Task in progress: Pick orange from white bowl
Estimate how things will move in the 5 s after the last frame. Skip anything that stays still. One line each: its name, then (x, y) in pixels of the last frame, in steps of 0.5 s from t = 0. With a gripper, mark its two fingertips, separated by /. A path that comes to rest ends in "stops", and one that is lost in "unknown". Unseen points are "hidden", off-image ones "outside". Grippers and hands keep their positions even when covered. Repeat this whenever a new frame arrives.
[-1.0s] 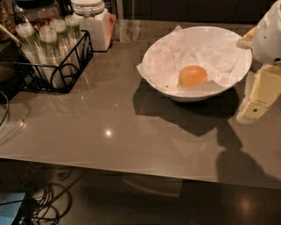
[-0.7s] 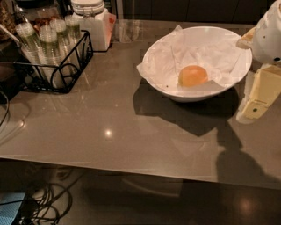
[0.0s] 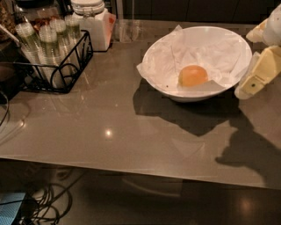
orange: (193, 78) (193, 78) (193, 78) (193, 78) (193, 78) (193, 78) (191, 79) (189, 81) (187, 83) (209, 71) (231, 59)
robot gripper: (240, 94)/(248, 36) (235, 74)/(246, 24) (222, 71)/(234, 28) (205, 76)/(217, 41) (191, 86)/(202, 55) (185, 90)/(196, 63) (183, 91)/(193, 67) (183, 90)/(190, 70) (182, 89)/(187, 73) (207, 76)/(212, 60) (232, 63)/(236, 46)

